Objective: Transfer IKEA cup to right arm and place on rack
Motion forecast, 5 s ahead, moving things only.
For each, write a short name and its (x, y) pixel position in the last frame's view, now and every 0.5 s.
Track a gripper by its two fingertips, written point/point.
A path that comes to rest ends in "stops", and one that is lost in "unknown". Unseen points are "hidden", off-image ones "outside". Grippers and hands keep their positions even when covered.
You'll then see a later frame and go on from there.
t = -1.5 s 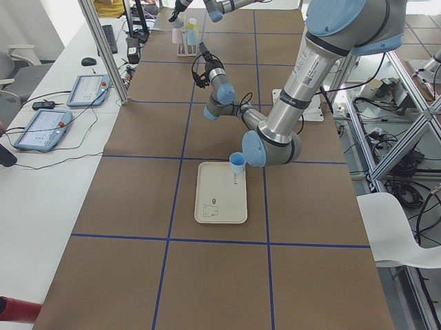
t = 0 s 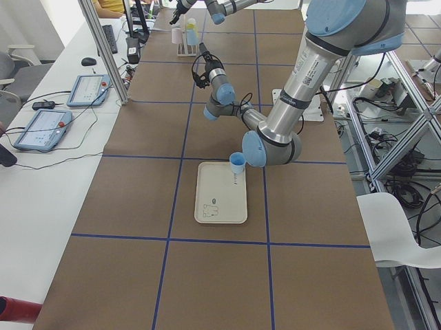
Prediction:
light blue cup: (238, 163) (238, 163) (238, 163) (238, 163) (238, 163) (238, 163) (238, 163) (238, 163) (238, 163) (237, 161) (234, 146)
robot's left gripper: (208, 55)/(202, 44) (207, 55)/(201, 44) (197, 65)/(195, 51) (180, 88)/(180, 72) (170, 121)/(175, 106) (183, 145)/(189, 131) (213, 164)/(217, 148) (228, 169)/(231, 154) (233, 171)/(236, 157) (238, 168)/(239, 160) (236, 153)/(236, 153)
robot's right gripper: (170, 24)/(174, 15) (168, 23)/(171, 14) (174, 27)/(178, 21) (190, 39)/(194, 35) (195, 46)/(199, 43) (196, 48)/(200, 45) stops

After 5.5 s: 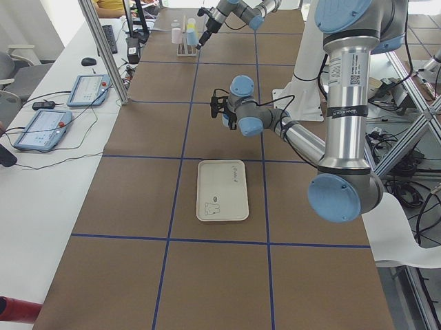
light blue cup: (229, 120) (222, 99) (215, 77) (208, 58) (205, 54) (202, 51) (201, 47) (199, 44) (201, 42) (205, 41) (205, 39)
robot's left gripper: (230, 126)/(230, 125) (221, 95)/(221, 94) (215, 80)/(215, 80) (210, 68)/(210, 68) (206, 63)/(206, 62) (205, 56)/(205, 56) (200, 54)/(200, 54) (201, 52)/(201, 51) (202, 49)/(202, 49) (208, 47)/(208, 46) (209, 43)/(209, 42)
robot's right gripper: (197, 49)/(201, 46) (197, 49)/(201, 45) (198, 45)/(203, 44) (199, 38)/(206, 44) (200, 36)/(206, 43) (200, 37)/(207, 44) (200, 36)/(206, 44) (197, 31)/(206, 43) (196, 27)/(206, 41) stops

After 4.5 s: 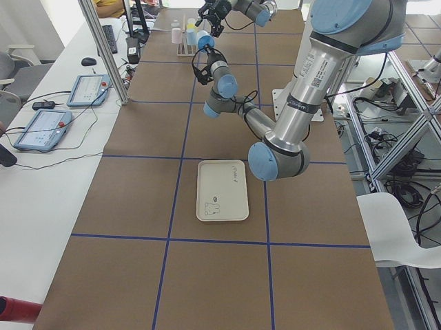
light blue cup: (205, 41) (205, 39) (206, 37) (207, 35) (207, 35) (207, 35) (197, 36) (187, 34) (179, 24) (170, 13) (170, 12)
robot's left gripper: (208, 47)/(208, 46) (209, 43)/(209, 42) (209, 41)/(209, 41) (209, 40)/(209, 40) (210, 41)/(208, 38) (211, 44)/(207, 37) (208, 48)/(204, 42) (205, 52)/(201, 45) (205, 54)/(201, 47) stops
robot's right gripper: (196, 27)/(206, 40) (197, 28)/(207, 41) (198, 28)/(208, 42) (198, 29)/(207, 42) (198, 31)/(206, 41) (197, 30)/(205, 40) (189, 32)/(196, 41) (179, 29)/(185, 34) (163, 18)/(168, 15) (162, 11)/(165, 5) (163, 12)/(166, 5)

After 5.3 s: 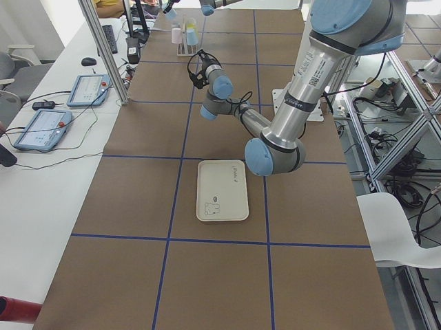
light blue cup: (171, 14) (173, 16) (174, 18) (175, 20) stops
robot's left gripper: (204, 57)/(200, 50) (204, 57)/(200, 50) (204, 57)/(200, 50) (205, 56)/(201, 50) (205, 56)/(201, 50) (204, 56)/(200, 50) (196, 64)/(192, 55) (174, 107)/(176, 87) (151, 161)/(164, 142) (124, 201)/(143, 184) (131, 225)/(150, 206)
robot's right gripper: (164, 13)/(166, 7) (165, 12)/(167, 6) (167, 15)/(169, 9) (169, 18)/(171, 12) (170, 20)/(172, 12) (169, 20)/(172, 12) (169, 8)/(171, 2) outside outside (201, 5)/outside (207, 12)/(206, 7)

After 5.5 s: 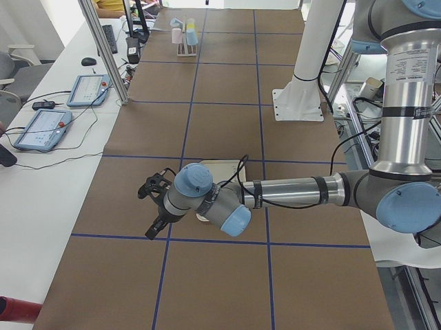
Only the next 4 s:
robot's left gripper: (152, 233)/(169, 214) (155, 232)/(172, 213) (155, 232)/(173, 213) (155, 233)/(173, 214) (156, 231)/(174, 212) (163, 237)/(180, 217) (164, 239)/(177, 217) (168, 226)/(177, 202) (175, 228)/(182, 203)
robot's right gripper: (206, 5)/outside outside (205, 1)/outside (208, 8)/(205, 1) (216, 12)/(213, 7) (221, 12)/(220, 7) stops

